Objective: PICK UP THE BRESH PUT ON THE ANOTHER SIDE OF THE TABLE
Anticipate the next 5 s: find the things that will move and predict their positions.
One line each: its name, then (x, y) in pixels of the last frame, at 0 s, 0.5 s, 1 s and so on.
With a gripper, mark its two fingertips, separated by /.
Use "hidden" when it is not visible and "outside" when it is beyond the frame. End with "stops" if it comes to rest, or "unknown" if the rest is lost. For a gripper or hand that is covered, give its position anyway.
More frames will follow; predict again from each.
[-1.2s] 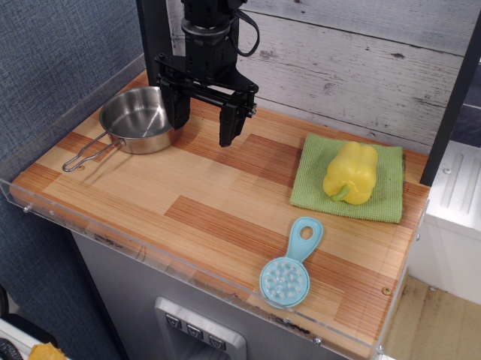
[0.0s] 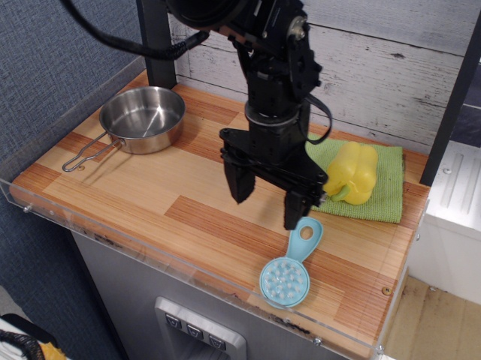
light blue brush: (291, 263) (288, 263) (285, 262) (282, 261) (279, 259) (277, 256) (262, 226) (232, 164) (216, 149) (211, 153) (215, 155)
black robot gripper: (240, 202)/(290, 229) (247, 216)/(297, 245) (254, 230)/(303, 262) (261, 245)/(310, 279) (267, 246)/(308, 275) (272, 244)/(303, 267) (262, 214)/(287, 230) (232, 150)/(256, 162) (214, 139)/(236, 149) (205, 143)/(230, 155) (203, 139)/(240, 156)

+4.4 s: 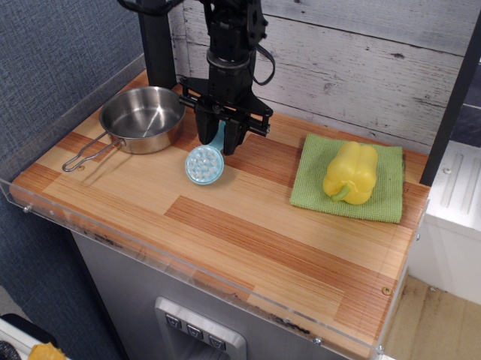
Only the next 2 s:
black robot gripper: (206, 144)/(228, 155) (204, 140)/(238, 156) (201, 136)/(248, 157) (203, 158)/(249, 183) (205, 180)/(251, 209)

